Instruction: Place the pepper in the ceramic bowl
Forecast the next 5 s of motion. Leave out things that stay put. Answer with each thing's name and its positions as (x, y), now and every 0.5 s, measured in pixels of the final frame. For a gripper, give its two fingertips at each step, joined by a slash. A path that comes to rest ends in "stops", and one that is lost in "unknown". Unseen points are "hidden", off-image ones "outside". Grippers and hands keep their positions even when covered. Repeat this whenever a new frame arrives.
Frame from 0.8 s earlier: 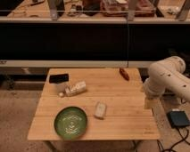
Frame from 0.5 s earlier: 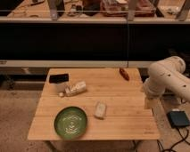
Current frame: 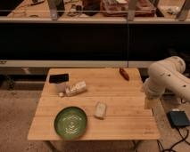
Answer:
robot's right gripper: (146, 108)/(141, 91) (146, 108)/(141, 91) (146, 108)/(141, 91) (146, 108)/(141, 91) (142, 94)/(139, 78) (128, 69)/(129, 56) (125, 65)/(128, 52) (126, 69)/(130, 57) (128, 71)/(133, 61) (125, 76)/(131, 66) (122, 77)/(129, 68)

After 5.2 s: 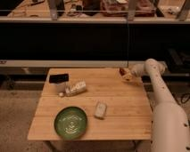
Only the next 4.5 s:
dark red pepper: (124, 74) (123, 75) (121, 76) (117, 79) (109, 84) (98, 94) (94, 98) (84, 106) (71, 115) (66, 121)
robot's right gripper: (122, 78)/(128, 69) (121, 78)/(128, 70) (119, 80)/(125, 74) (117, 78)/(118, 77) (111, 84)/(111, 83) (101, 91)/(101, 90) (97, 97)/(96, 96) (90, 103)/(89, 101) (72, 114)/(71, 112) (69, 120)/(68, 117)

